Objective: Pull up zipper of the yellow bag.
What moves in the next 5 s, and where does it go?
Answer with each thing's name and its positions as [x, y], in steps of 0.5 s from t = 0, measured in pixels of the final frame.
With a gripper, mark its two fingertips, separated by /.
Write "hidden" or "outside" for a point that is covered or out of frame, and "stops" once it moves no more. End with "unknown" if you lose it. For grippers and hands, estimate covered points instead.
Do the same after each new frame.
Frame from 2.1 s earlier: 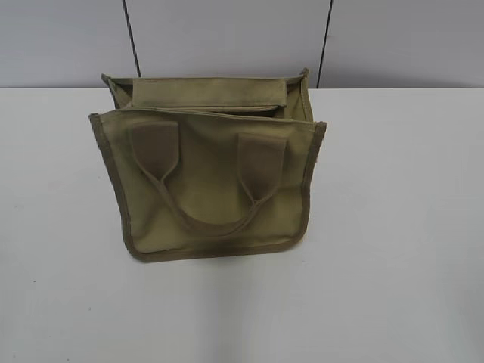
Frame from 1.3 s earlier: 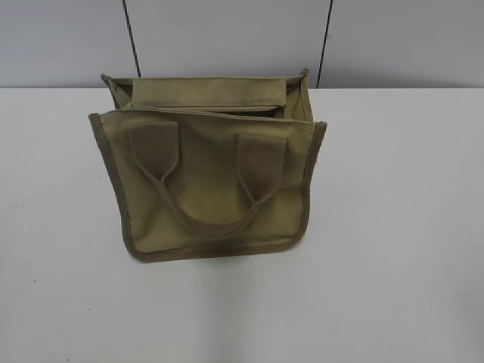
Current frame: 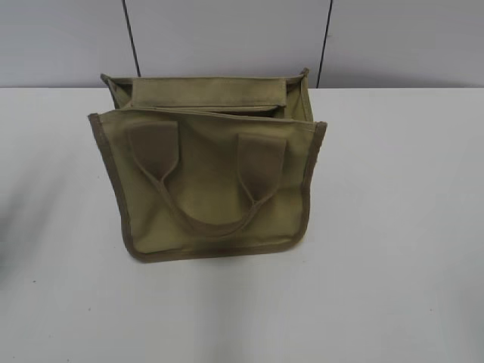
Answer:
silver zipper pull: hidden hidden hidden hidden hidden hidden hidden [100, 95] [102, 82] [103, 78] [104, 77]
robot's left gripper: outside [56, 128]/[77, 130] [119, 171]/[133, 181] [139, 173]/[153, 181] [133, 162]/[142, 167] [134, 169]/[134, 169] [98, 128]/[98, 128] [82, 82]/[82, 82] [86, 58]/[86, 58] [88, 53]/[88, 53] [91, 52]/[91, 52]
robot's right gripper: outside outside outside outside outside outside outside outside outside outside [454, 116]/outside

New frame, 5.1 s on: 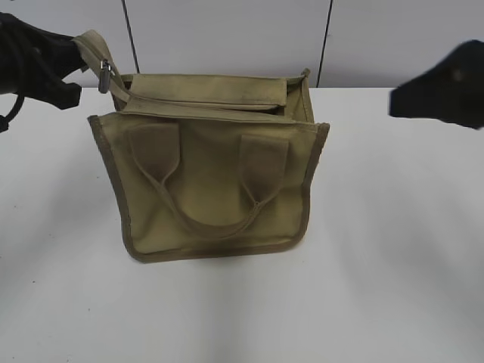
silver zipper pull: [104, 76] [105, 75] [105, 74] [105, 75] hidden hidden hidden [111, 85] [131, 82] [185, 85] [246, 90]
robot's left gripper: [91, 51]/[91, 51] [91, 50]/[91, 50] [93, 48]/[93, 48] [96, 44]/[96, 44] [96, 43]/[96, 43] [92, 55]/[92, 55] [86, 64]/[86, 64] [71, 64]/[71, 64] [70, 64]/[70, 64] [70, 67]/[70, 67] [75, 92]/[75, 92]
robot's right gripper: [397, 109]/[444, 113] [172, 62]/[211, 70] [96, 65]/[127, 72] [87, 75]/[111, 82] [99, 78]/[100, 79] [103, 81]/[103, 81] [107, 94]/[107, 94] [108, 113]/[108, 113] [126, 102]/[126, 102] [201, 123]/[201, 123] [274, 119]/[274, 119]

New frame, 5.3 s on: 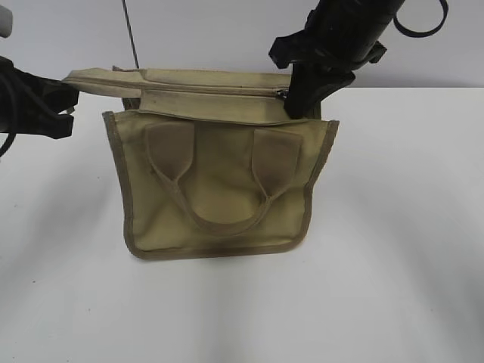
robot's left gripper: [75, 93]/[75, 93] [75, 93]/[75, 93] [26, 125]/[64, 133] [9, 166]/[46, 171] outside outside outside stops
robot's right gripper: [291, 115]/[291, 115] [303, 102]/[304, 101] [291, 92]/[328, 84] [322, 54]/[366, 41] [430, 154]/[479, 126] outside outside stops

